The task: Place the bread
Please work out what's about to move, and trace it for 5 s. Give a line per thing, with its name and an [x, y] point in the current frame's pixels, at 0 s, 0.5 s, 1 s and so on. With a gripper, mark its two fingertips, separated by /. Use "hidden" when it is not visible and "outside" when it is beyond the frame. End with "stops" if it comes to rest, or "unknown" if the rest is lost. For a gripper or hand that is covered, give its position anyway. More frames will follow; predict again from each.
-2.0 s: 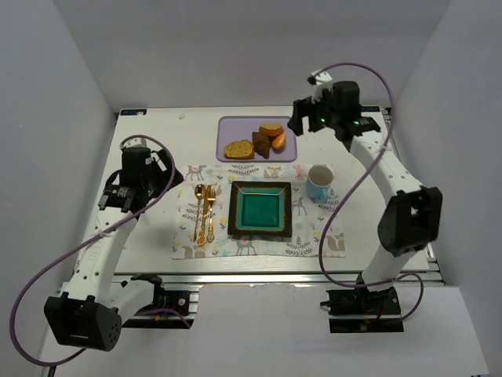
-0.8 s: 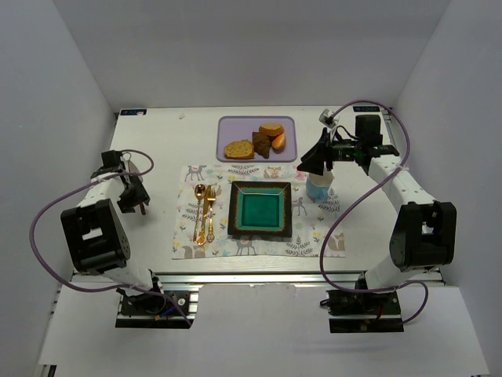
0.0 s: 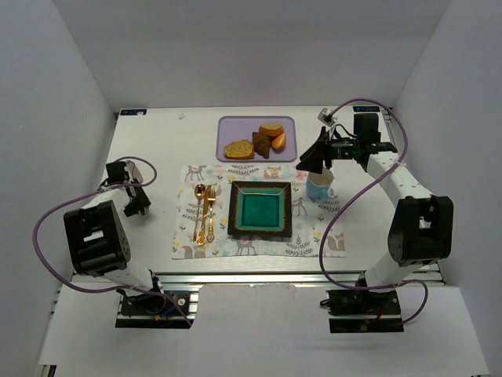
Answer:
metal cake server with wooden handle: [136, 185] [135, 185] [140, 172] [179, 106] [207, 124] [217, 137] [225, 148] [227, 131] [247, 158] [254, 168] [251, 167]
robot's left gripper: [137, 211]/[146, 207] [138, 209]/[143, 206] [139, 201]/[141, 200] [181, 131]/[183, 130] [198, 147]/[200, 148] [195, 159]/[197, 161] [203, 167]/[205, 169] [213, 153]/[215, 154] [238, 182]/[240, 182] [245, 187]/[247, 186] [244, 184]/[246, 184]

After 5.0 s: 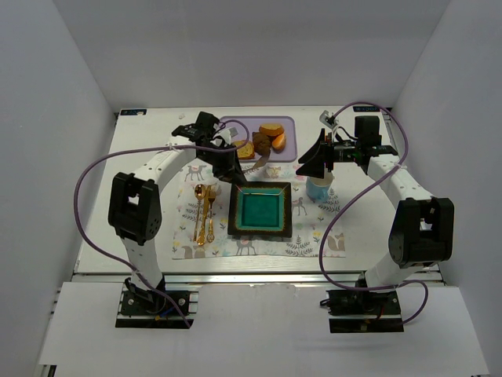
large seeded bread slice: [239, 149] [239, 149] [239, 149] [239, 149] [237, 148] [232, 145] [232, 142] [232, 136] [233, 137] [233, 136] [233, 132]
metal cake server with wooden handle: [250, 167] [249, 167] [249, 168] [245, 167] [233, 162] [228, 158] [227, 156] [226, 150] stops
robot's left gripper: [244, 184]/[246, 183] [243, 183]/[245, 182] [242, 184]/[244, 183] [240, 183]/[242, 182] [232, 179]/[234, 178] [226, 179]/[228, 179] [223, 179]/[225, 178] [223, 174]/[225, 173] [221, 179]/[224, 179] [220, 176]/[222, 176] [219, 174]/[222, 174]

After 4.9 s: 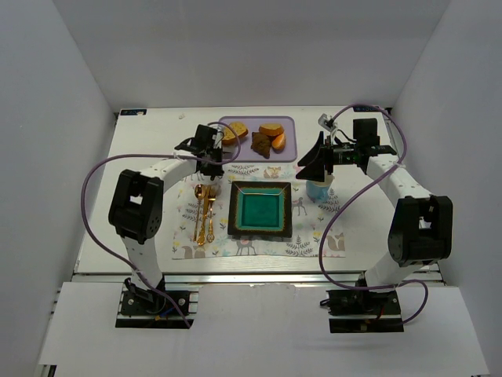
large seeded bread slice: [234, 133] [231, 125] [247, 143] [261, 178] [261, 195] [260, 199] stops
metal cake server with wooden handle: [223, 152] [219, 148] [231, 166] [240, 197] [238, 208] [238, 199] [237, 141] [238, 144] [187, 137] [159, 172] [153, 189]
robot's left gripper: [220, 174]/[222, 174] [214, 171]/[217, 171] [220, 189]/[223, 190] [229, 220]/[231, 221] [219, 233]/[221, 235] [202, 214]/[205, 215] [227, 164]/[230, 164] [232, 169]/[235, 169] [200, 161]/[202, 160] [156, 195]/[158, 194] [148, 208]/[159, 204]

